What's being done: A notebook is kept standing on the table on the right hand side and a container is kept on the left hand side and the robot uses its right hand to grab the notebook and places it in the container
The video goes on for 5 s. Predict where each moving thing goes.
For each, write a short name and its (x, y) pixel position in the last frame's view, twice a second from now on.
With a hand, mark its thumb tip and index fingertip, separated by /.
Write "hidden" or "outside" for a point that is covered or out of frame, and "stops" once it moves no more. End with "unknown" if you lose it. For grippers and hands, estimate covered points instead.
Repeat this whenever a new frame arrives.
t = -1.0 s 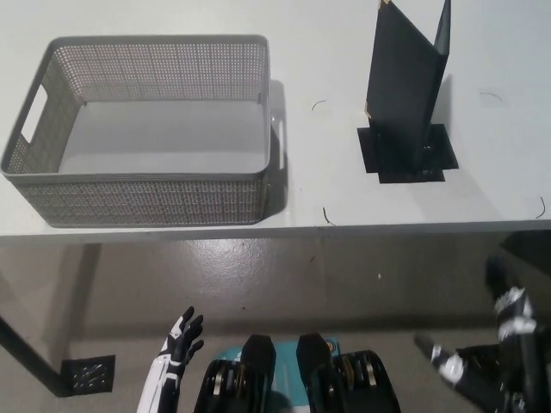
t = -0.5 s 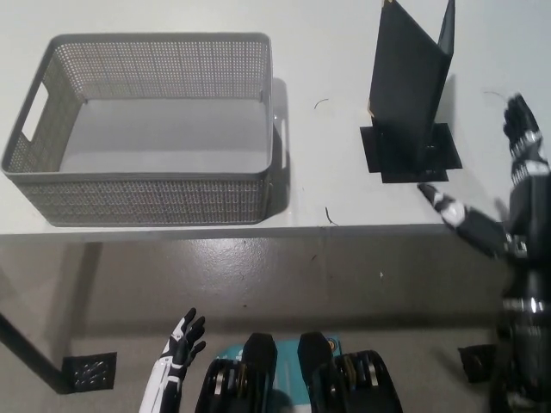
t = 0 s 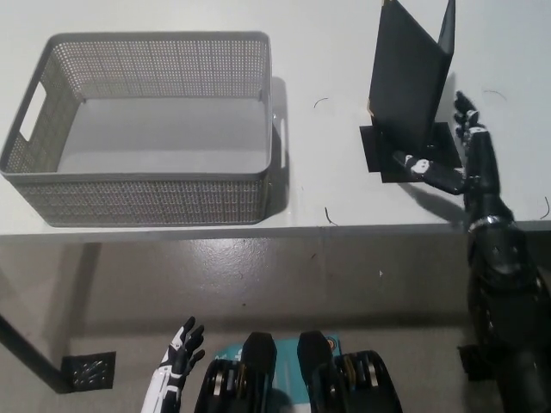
black notebook: (411, 78) (415, 77) (437, 75) (443, 71) (382, 13) (206, 14) (195, 70) (206, 123) (194, 172) (203, 149) (201, 150)
left robot hand: (185, 346)/(193, 317) (187, 350)/(195, 322) (189, 357)/(198, 329) (187, 363)/(196, 333) (188, 365)/(198, 336) (195, 367)/(206, 338) (203, 369)/(214, 339) (212, 370)/(223, 341) (214, 371)/(225, 342) (212, 369)/(223, 341) (202, 359)/(212, 331)
right robot hand: (395, 155)/(459, 92) (387, 125)/(449, 86) (424, 73)/(476, 71) (436, 65)/(476, 70) (388, 11)/(424, 12) (229, 0)/(265, 0) (173, 0)/(240, 0) (180, 0)/(269, 0) (312, 35)/(393, 17) (430, 202)/(492, 117) (432, 327)/(443, 281)

